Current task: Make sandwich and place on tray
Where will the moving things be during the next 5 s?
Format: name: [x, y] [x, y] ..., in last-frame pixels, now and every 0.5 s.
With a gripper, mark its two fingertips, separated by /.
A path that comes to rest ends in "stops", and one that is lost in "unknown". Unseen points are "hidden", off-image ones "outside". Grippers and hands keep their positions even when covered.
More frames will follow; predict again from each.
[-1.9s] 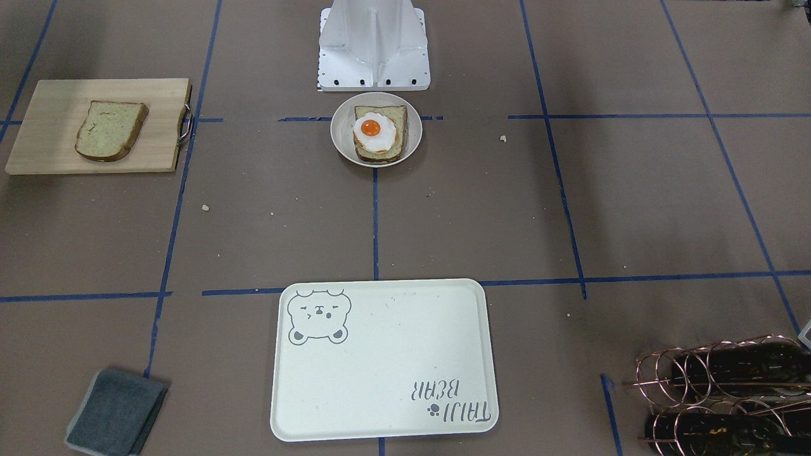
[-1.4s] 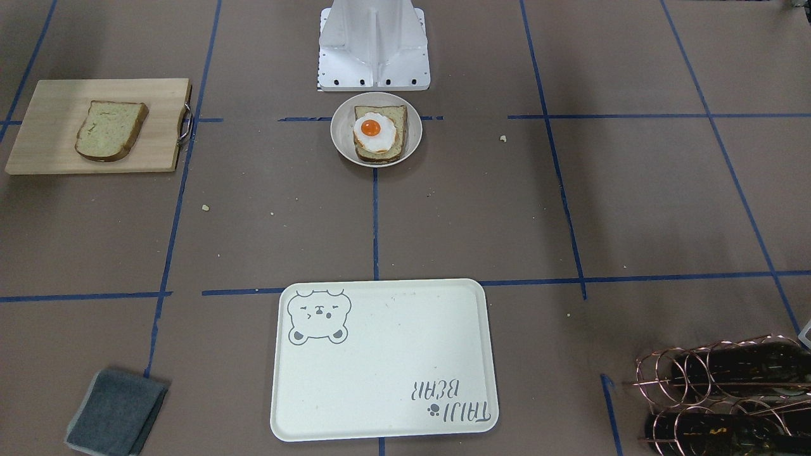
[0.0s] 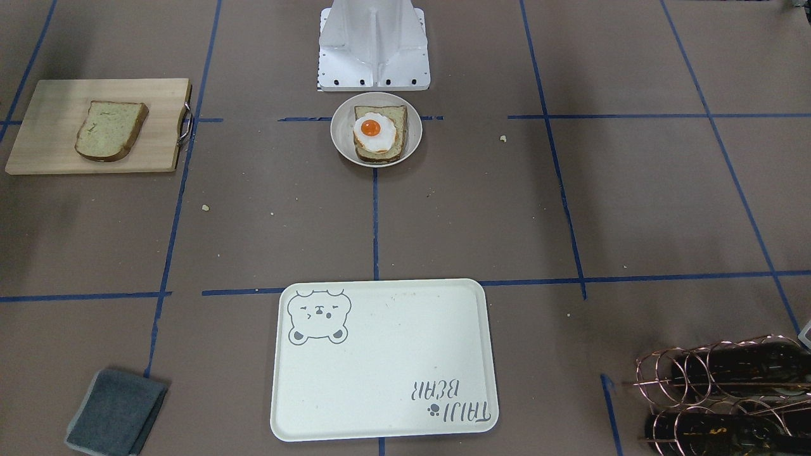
plain bread slice: [112, 130] [112, 130] [112, 130] [112, 130] [112, 130] [116, 122] [124, 107] [144, 95] [219, 102] [308, 115] [359, 114]
robot's right gripper: outside [42, 126]/[8, 137] [78, 132]/[46, 141] [94, 131]/[65, 139] [99, 129]/[81, 136] [94, 131]/[90, 132] [97, 114]/[95, 116] [125, 94]/[123, 96] [203, 108]/[202, 110] [301, 119]/[299, 121] [360, 111]/[358, 112]

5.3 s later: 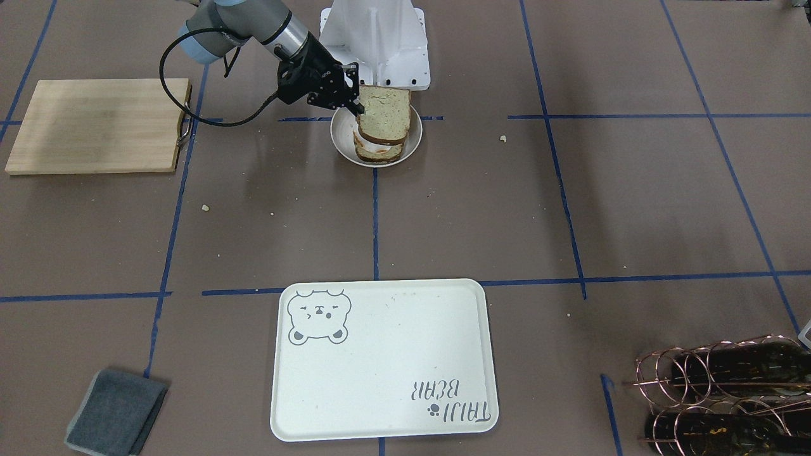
robot's left gripper: outside outside outside outside outside [787, 143]/[734, 112] [609, 125]/[568, 104] [475, 126]/[452, 122] [438, 141]/[425, 140] [430, 135]/[417, 134] [421, 129]/[411, 128]
robot's right gripper: [362, 112]/[359, 113] [357, 119]/[352, 121] [340, 121]/[307, 130] [263, 156]/[217, 164] [110, 177]/[55, 189] outside outside outside stops

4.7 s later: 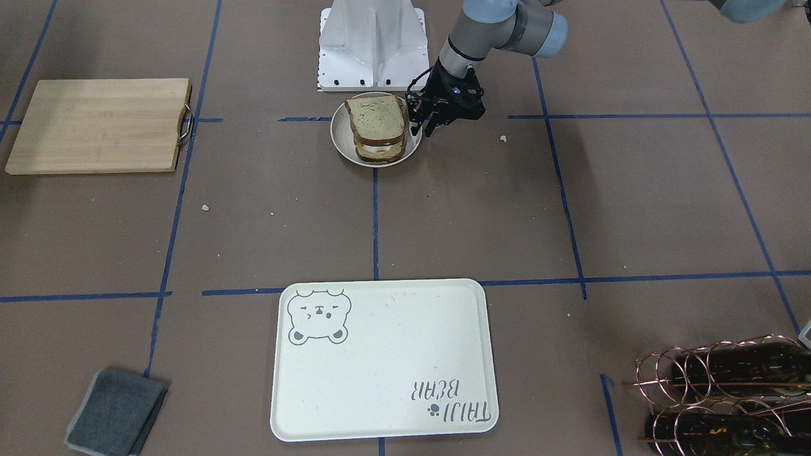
plain bread slice: [376, 120] [374, 120] [372, 120] [373, 146] [377, 195] [378, 268] [377, 312] [378, 328] [379, 339] stops
round white plate: [376, 129] [375, 130] [373, 130] [375, 157] [380, 208] [383, 282] [380, 324] [377, 338] [375, 348] stops
bread slice with fried egg: [379, 133] [377, 134] [376, 134] [378, 161] [383, 213] [386, 288] [384, 330] [382, 342] [380, 351] stops
robot's left gripper: [426, 132]/[412, 130] [419, 128]/[411, 127] [417, 127]/[413, 127] [419, 137]/[418, 137] [439, 206]/[437, 206] [445, 300]/[443, 300] [435, 324]/[433, 324] [458, 317]/[426, 316] [522, 251]/[473, 242] [660, 170]/[607, 157] [809, 135]/[755, 120]

